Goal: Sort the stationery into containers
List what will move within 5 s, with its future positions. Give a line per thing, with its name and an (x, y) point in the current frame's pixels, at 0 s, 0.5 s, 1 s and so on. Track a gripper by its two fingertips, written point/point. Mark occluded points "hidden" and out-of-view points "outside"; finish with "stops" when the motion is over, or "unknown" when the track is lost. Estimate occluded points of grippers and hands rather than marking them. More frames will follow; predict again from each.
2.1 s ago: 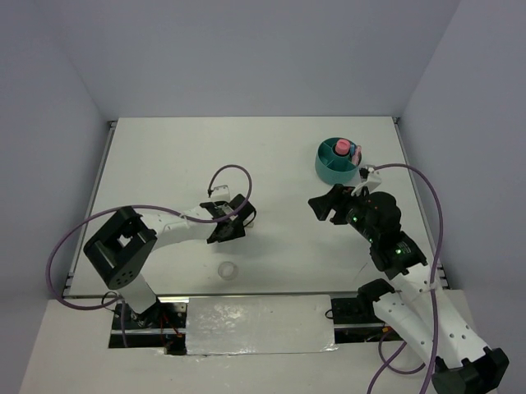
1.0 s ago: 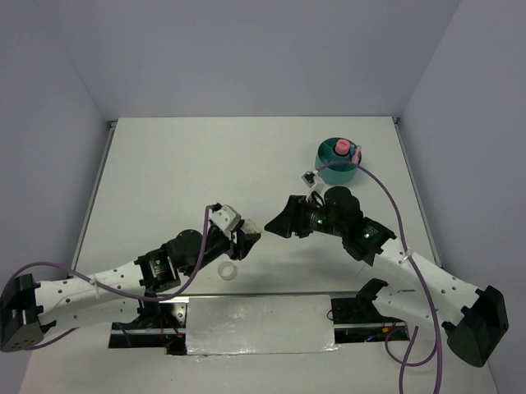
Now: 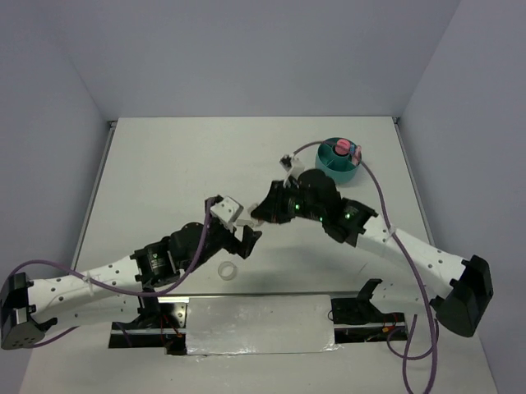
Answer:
white eraser: (255, 214) (296, 128) (328, 128) (331, 131) hidden hidden hidden hidden hidden hidden hidden
robot's left gripper: (237, 213)/(260, 231) (194, 224)/(223, 227) (201, 233)/(229, 238) (200, 235)/(228, 240) (201, 236)/(228, 241) (201, 236)/(229, 242) (201, 236)/(228, 242) (204, 231)/(232, 234) (232, 218)/(256, 225) (235, 219)/(255, 223) (231, 222)/(253, 225)
robot's right gripper: (253, 211)/(256, 211) (296, 115)/(299, 117) (335, 121)/(337, 123) (336, 127)/(338, 129) (341, 131)/(343, 133) (341, 135)/(344, 138) (337, 133)/(345, 139) (335, 96)/(354, 110) (318, 164)/(343, 168) (318, 187)/(342, 188) (316, 190)/(339, 190)

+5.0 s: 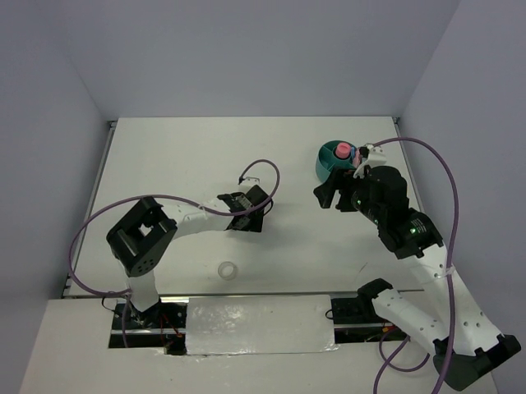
robot's left gripper: (231, 222)/(253, 225) (233, 221)/(258, 221) (237, 220)/(252, 218) (247, 216)/(263, 218) (313, 154)/(323, 164) (323, 152)/(330, 162) (321, 150)/(327, 160) (322, 147)/(330, 160) (319, 151)/(329, 166) (259, 130)/(284, 137) (214, 202)/(237, 210)
robot's right gripper: (316, 190)/(339, 190) (313, 191)/(337, 190) (314, 192)/(338, 190) (317, 194)/(340, 192) (319, 201)/(343, 197) (319, 205)/(342, 200) (316, 206)/(338, 201) (315, 206)/(337, 201) (314, 207)/(335, 201) (311, 208)/(332, 202) (303, 228)/(322, 222)

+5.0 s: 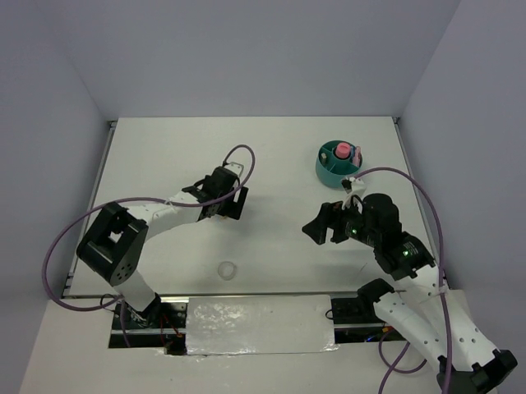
small yellow eraser: (227, 213) hidden hidden hidden (271, 227) (293, 232) (293, 233) (297, 218) (311, 168) (326, 165) (326, 164)
robot's left gripper: (214, 202)/(237, 210) (217, 207)/(237, 214) (221, 210)/(235, 215) (225, 212)/(230, 214) (272, 228)/(276, 231) (291, 232)/(294, 237) (292, 230)/(296, 235) (284, 216)/(301, 236) (256, 212)/(281, 224) (228, 228)/(255, 238) (221, 240)/(246, 250)
robot's right gripper: (303, 228)/(322, 222) (302, 229)/(320, 222) (301, 228)/(318, 222) (300, 226)/(317, 219) (298, 211)/(314, 213) (297, 210)/(307, 212) (291, 226)/(298, 227) (290, 223)/(291, 223) (311, 156)/(313, 157) (327, 158)/(329, 158) (323, 157)/(332, 157)

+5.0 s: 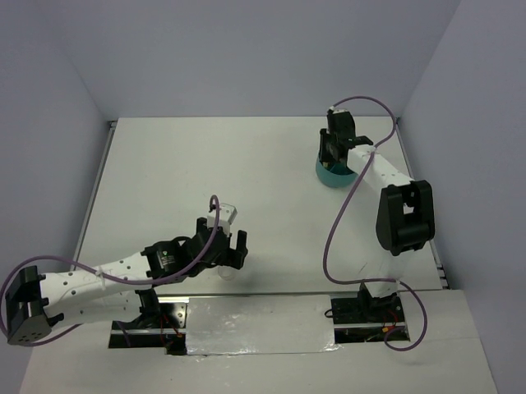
clear tape roll: (228, 270) (228, 270) hidden hidden hidden (263, 270) (268, 262) (315, 199) (336, 179) (343, 168) (342, 169)
robot's left gripper: (221, 240)/(246, 250) (215, 246)/(241, 253) (206, 263)/(233, 266) (213, 269)/(237, 273) (237, 271)/(252, 278) (258, 261)/(269, 276) (259, 259)/(270, 274) (226, 247)/(255, 258) (203, 250)/(232, 260) (202, 257)/(229, 267) (206, 258)/(232, 270)
robot's right gripper: (323, 157)/(332, 157) (323, 146)/(336, 146) (285, 187)/(307, 184) (278, 207)/(298, 202) (270, 233)/(286, 230) (254, 257)/(267, 253) (257, 265)/(261, 263) (319, 189)/(325, 191) (351, 166)/(353, 172) stops

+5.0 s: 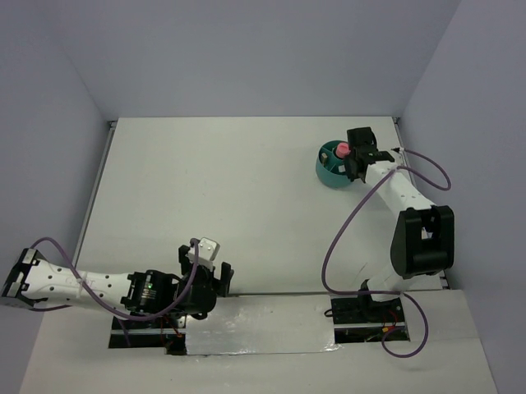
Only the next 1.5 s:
robot's left gripper: (206, 258)/(232, 270) (209, 258)/(235, 270) (198, 240)/(227, 245) (146, 186)/(177, 176)
robot's right gripper: (351, 165)/(352, 170) (346, 160)/(351, 179) (344, 147)/(359, 169) (364, 190)/(393, 193)

